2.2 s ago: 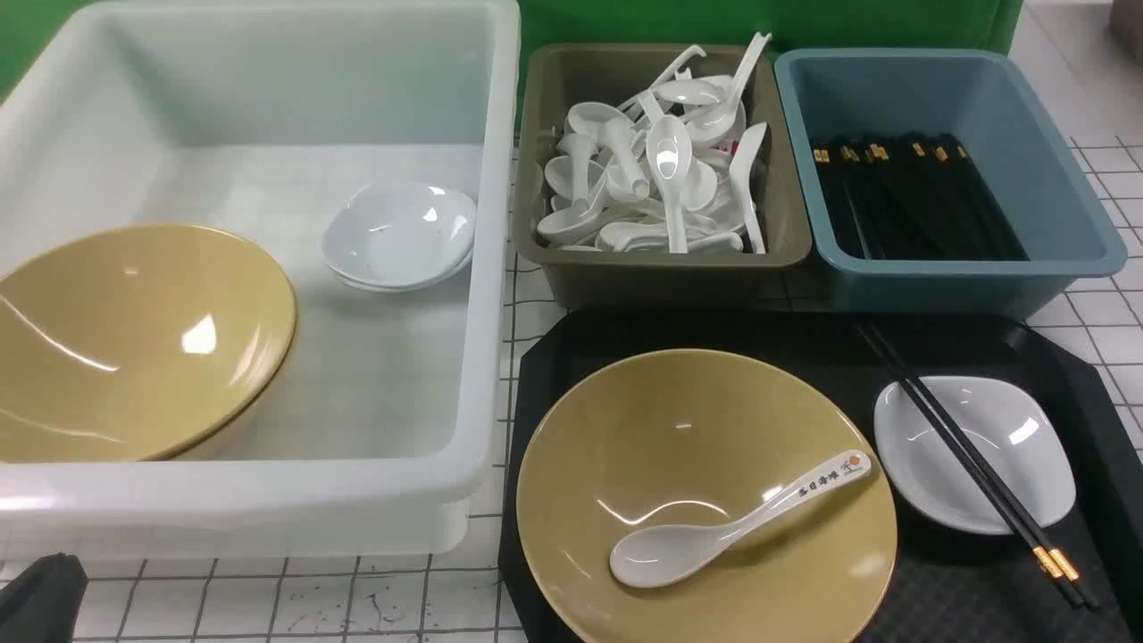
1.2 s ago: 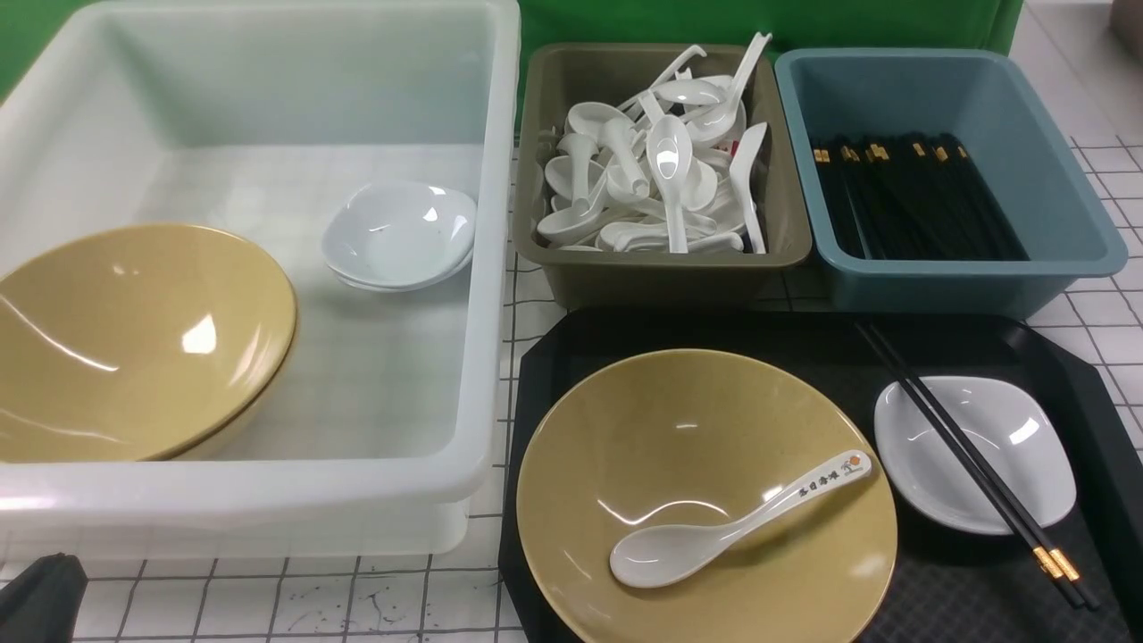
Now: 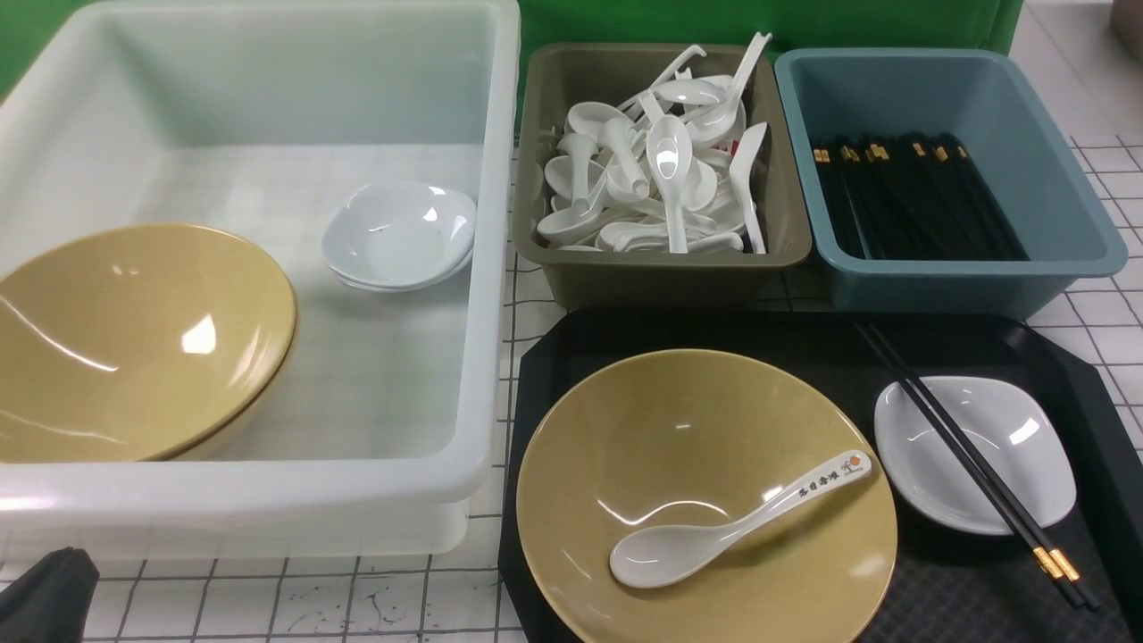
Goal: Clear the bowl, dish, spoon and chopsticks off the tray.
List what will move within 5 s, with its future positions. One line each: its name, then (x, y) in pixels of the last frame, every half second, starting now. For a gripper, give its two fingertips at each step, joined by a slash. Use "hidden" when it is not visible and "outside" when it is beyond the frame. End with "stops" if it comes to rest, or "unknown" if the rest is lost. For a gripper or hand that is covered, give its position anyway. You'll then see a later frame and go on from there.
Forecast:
black chopsticks with gold bands: (977, 464) (977, 464) (977, 464) (977, 464) (977, 464) (977, 464) (975, 461) (1005, 413) (959, 263) (923, 158) (929, 204)
robot's left gripper: (75, 572)/(75, 572) (134, 532)/(134, 532) (133, 502)/(133, 502) (104, 399)/(104, 399) (404, 366)/(404, 366) (598, 384)/(598, 384) (592, 382)/(592, 382) (624, 316)/(624, 316) (737, 77)/(737, 77) (731, 68)/(731, 68) (509, 162)/(509, 162)
robot's right gripper: outside outside outside outside (1038, 476)/(1078, 459) (942, 483)/(1005, 458) (950, 458)/(969, 451) (970, 410)/(991, 403) (928, 91)/(950, 88) (891, 133)/(913, 134) (918, 154)/(973, 137)

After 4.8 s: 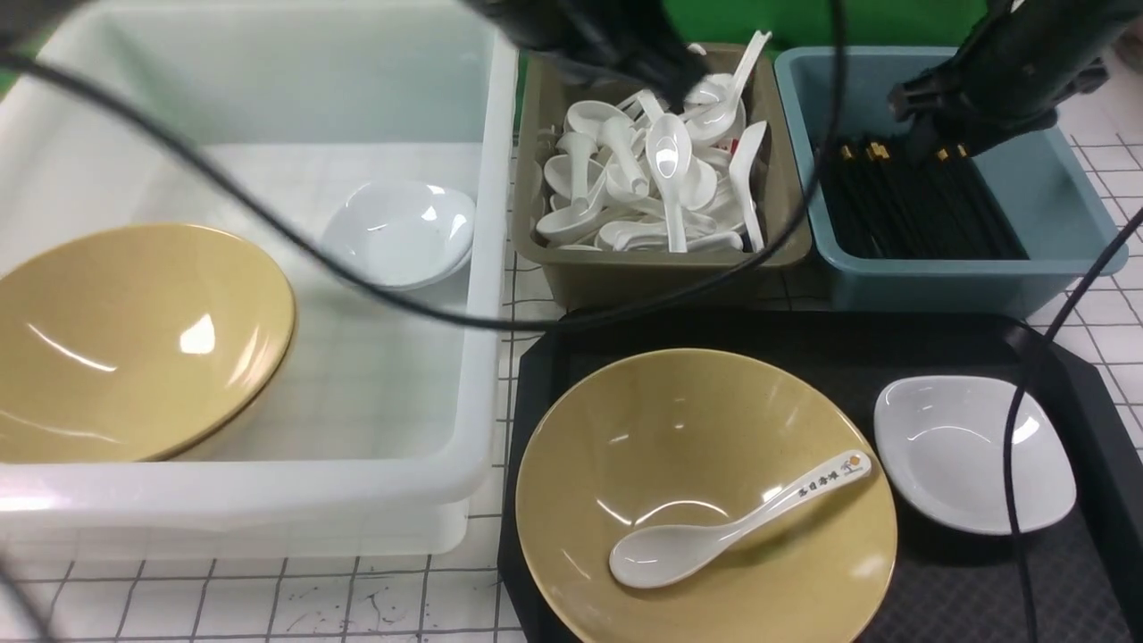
white soup spoon: (732, 527) (732, 527) (732, 527) (732, 527) (715, 408) (698, 289) (680, 170) stops
large tan bowl: (705, 504) (705, 504) (705, 504) (705, 504) (705, 504) (705, 504) (705, 504) (705, 504) (705, 504) (694, 403) (491, 198)
robot's left gripper: (638, 60)/(638, 60) (400, 388)/(400, 388) (390, 486)/(390, 486) (411, 469)/(411, 469) (461, 354)/(461, 354) (337, 153)/(337, 153) (474, 234)/(478, 235) (602, 306)/(645, 349) (633, 380)/(666, 414) (642, 379)/(645, 381) (358, 116)/(361, 116)
robot's right gripper: (912, 154)/(965, 147) (826, 294)/(868, 255) (766, 506)/(760, 436) (777, 549)/(755, 494) (739, 438)/(734, 419) (688, 107)/(702, 94) (685, 113)/(744, 73) (853, 72)/(858, 68) (1001, 244)/(1005, 240) (919, 299)/(922, 294) (804, 201)/(807, 194)

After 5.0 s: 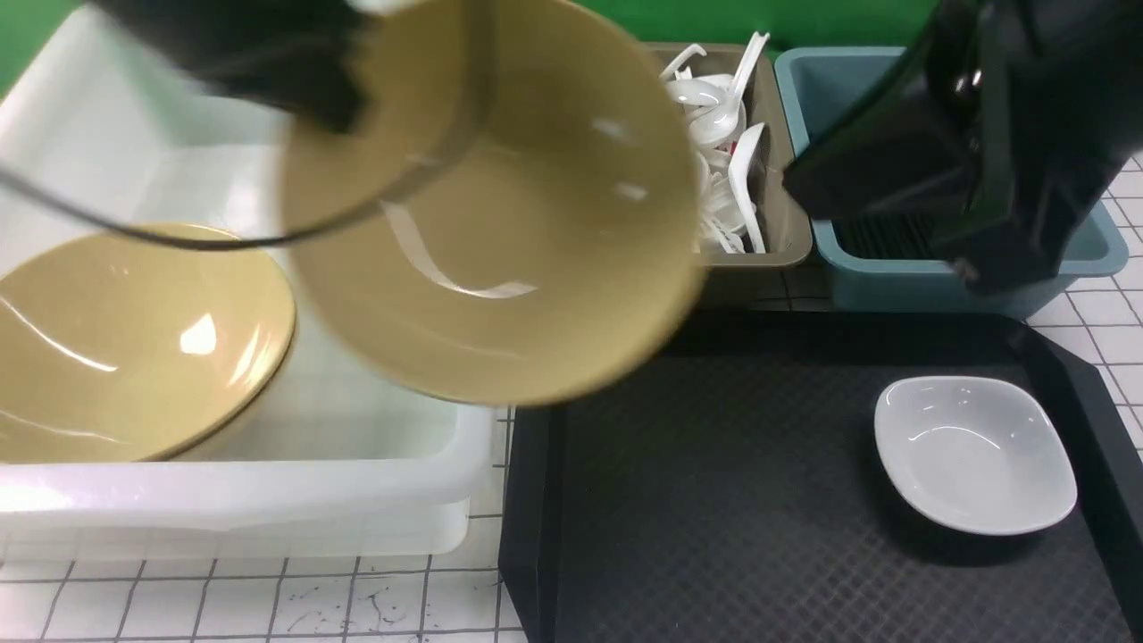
large tan bowl: (491, 198) (196, 250) (118, 304) (112, 332) stops
small white dish: (975, 454) (975, 454) (975, 454) (975, 454) (975, 454) (975, 454) (968, 450) (893, 398) (549, 139) (304, 111) (374, 199)
robot's left gripper: (358, 116)/(361, 116) outside outside outside (459, 206)/(535, 230) (814, 359)/(881, 398) (876, 393)/(927, 423) (896, 318)/(898, 319) outside (242, 83)/(244, 83) (340, 184)/(342, 184)
robot's right gripper: (804, 201)/(807, 194) (755, 224)/(759, 217) (752, 227)/(755, 219) (757, 232)/(760, 224) (932, 331)/(937, 323) outside outside outside (834, 263)/(839, 257) (554, 289)/(559, 281) (599, 290)/(603, 282)

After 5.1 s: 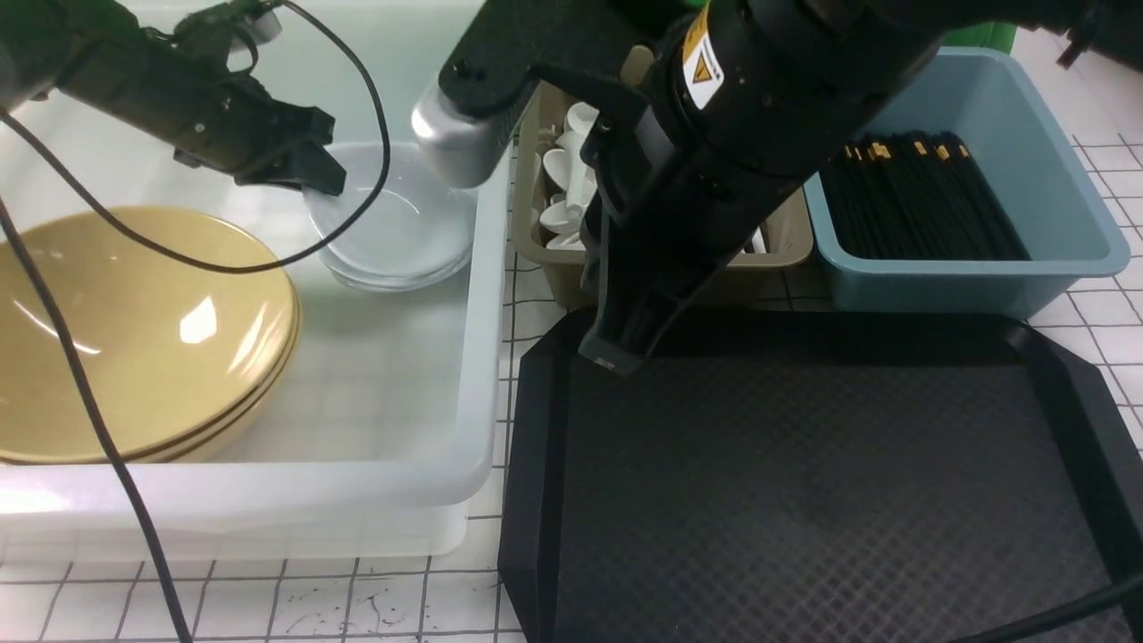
robot's left gripper: (336, 181)/(339, 180) (304, 161)/(353, 161) outside (154, 50)/(155, 50) (57, 359)/(58, 359) (10, 534)/(11, 534) stops
robot's right gripper: (603, 292)/(607, 284) (632, 270)/(635, 261) (722, 179)/(727, 171) (906, 298)/(912, 290) (1012, 370)/(1018, 362) (1039, 350)/(1045, 342) (1038, 350)/(1045, 342) (1082, 396)/(1089, 390) outside outside outside

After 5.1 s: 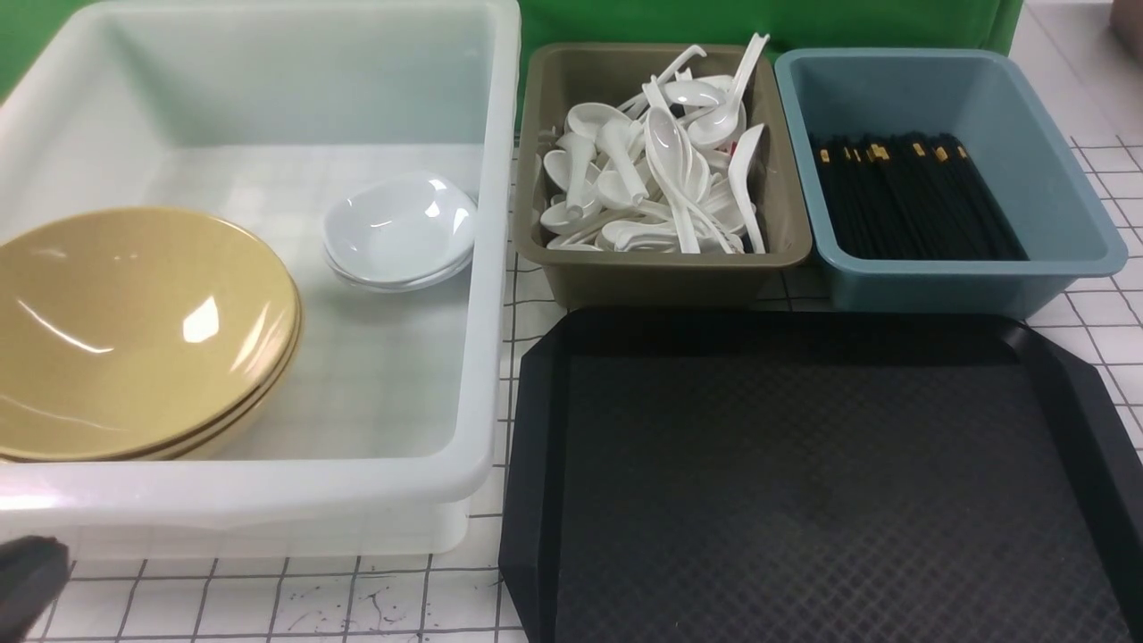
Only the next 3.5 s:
robot's left gripper: (44, 563)/(45, 564) (56, 510)/(57, 510) (87, 579)/(88, 579) stops

